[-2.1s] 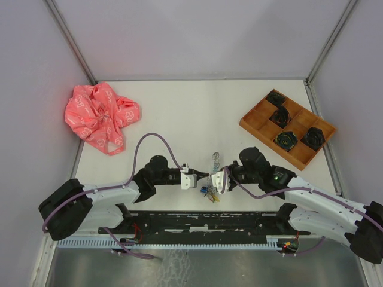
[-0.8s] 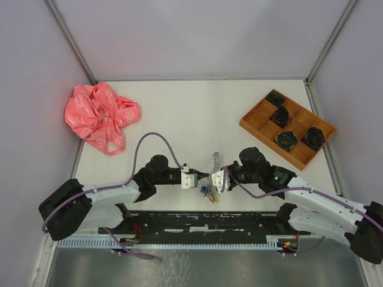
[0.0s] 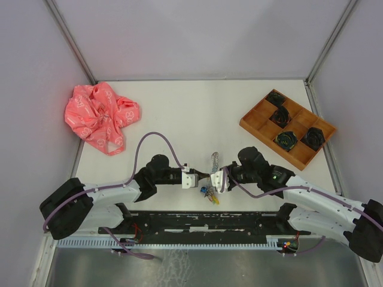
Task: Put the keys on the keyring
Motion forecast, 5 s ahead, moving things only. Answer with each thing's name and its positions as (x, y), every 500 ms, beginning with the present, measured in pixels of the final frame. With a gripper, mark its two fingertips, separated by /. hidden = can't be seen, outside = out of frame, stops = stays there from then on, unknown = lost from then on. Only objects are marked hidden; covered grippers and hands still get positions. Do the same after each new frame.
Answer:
metal keyring with coloured keys: (212, 178) (212, 178) (212, 179) (211, 179) (208, 176) (207, 174) (205, 172) (206, 172) (206, 173) stops
robot's left gripper: (209, 175)/(209, 175) (211, 176)/(211, 176) (210, 175)/(210, 175) (209, 174)/(209, 174) (206, 169)/(206, 172) (201, 167)/(202, 172) (199, 167)/(200, 172) (200, 170)/(200, 171) (203, 170)/(203, 172) (202, 166)/(203, 170) (204, 170)/(205, 173)
robot's right gripper: (214, 175)/(214, 175) (214, 174)/(214, 174) (214, 174)/(214, 174) (212, 174)/(212, 174) (208, 172)/(208, 172) (206, 169)/(206, 169) (206, 168)/(206, 168) (206, 169)/(206, 169) (205, 170)/(205, 170) stops

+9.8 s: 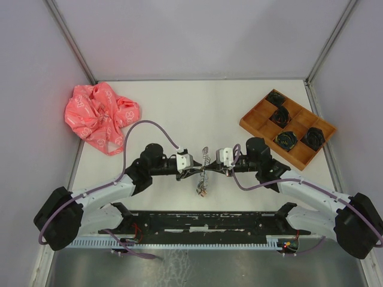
robot's right gripper: (204, 168)/(204, 168) (204, 168)/(204, 168) (202, 164)/(202, 164) (207, 167)/(207, 167) (208, 167)/(208, 167) (207, 162)/(207, 162) (208, 160)/(208, 160) (207, 163)/(207, 163) (206, 163)/(206, 163) (208, 165)/(208, 165) (210, 167)/(211, 159)

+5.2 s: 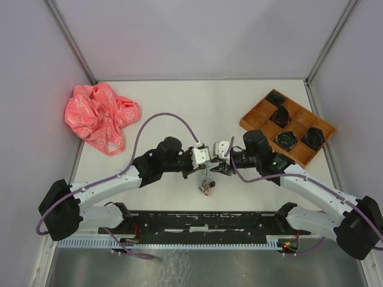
metal keyring with coloured keys: (207, 174) (205, 175) (205, 175) (205, 175) (205, 173) (205, 171) (205, 169) (208, 172) (206, 166) (207, 171) (208, 176)
robot's left gripper: (205, 167)/(205, 167) (203, 168)/(203, 168) (203, 167)/(203, 167) (202, 163)/(203, 169) (198, 163)/(201, 171) (200, 161)/(202, 168) (204, 165)/(204, 165) (207, 168)/(207, 168) (204, 166)/(204, 166) stops
robot's right gripper: (210, 169)/(210, 162) (206, 167)/(206, 162) (203, 166)/(203, 165) (204, 168)/(204, 168) (204, 165)/(204, 165) (204, 165)/(204, 165) (203, 163)/(203, 163) (204, 160)/(204, 160) (206, 159)/(206, 159) (208, 163)/(208, 163) (208, 167)/(208, 166)

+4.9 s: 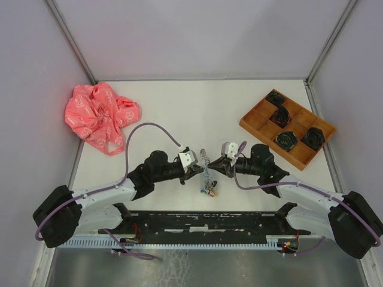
metal keyring with coloured keys: (208, 175) (208, 178) (209, 181) (209, 182) (205, 181) (202, 179) (203, 174) (203, 172) (206, 170) (205, 172) (199, 174)
robot's right gripper: (208, 166)/(208, 165) (208, 171)/(208, 165) (206, 175)/(205, 167) (205, 178)/(203, 173) (205, 179)/(204, 177) (202, 175)/(202, 175) (204, 167)/(204, 167) (204, 163)/(204, 163) (205, 158)/(205, 158) (207, 166)/(207, 166) (206, 170)/(207, 163)

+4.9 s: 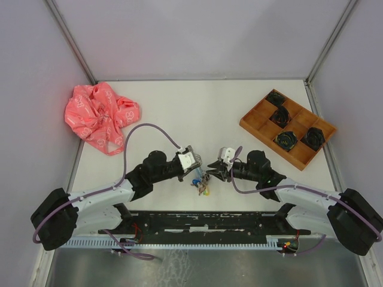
metal keyring with coloured keys: (199, 173) (201, 177) (202, 180) (203, 181) (203, 180) (201, 178) (200, 173) (202, 168) (206, 166) (212, 162) (213, 160)
robot's left gripper: (200, 164)/(200, 164) (200, 170)/(200, 170) (201, 173)/(201, 173) (201, 174)/(201, 174) (200, 174)/(200, 174) (199, 171)/(199, 171) (197, 169)/(197, 169) (199, 168)/(199, 168) (202, 166)/(203, 168) (185, 156)/(194, 167) (161, 150)/(178, 154)
robot's right gripper: (206, 171)/(208, 166) (205, 171)/(204, 162) (203, 178)/(201, 170) (204, 179)/(202, 175) (202, 178)/(201, 175) (202, 174)/(202, 174) (203, 165)/(203, 165) (203, 161)/(203, 161) (207, 157)/(207, 157) (215, 148)/(215, 148) (206, 144)/(207, 144)

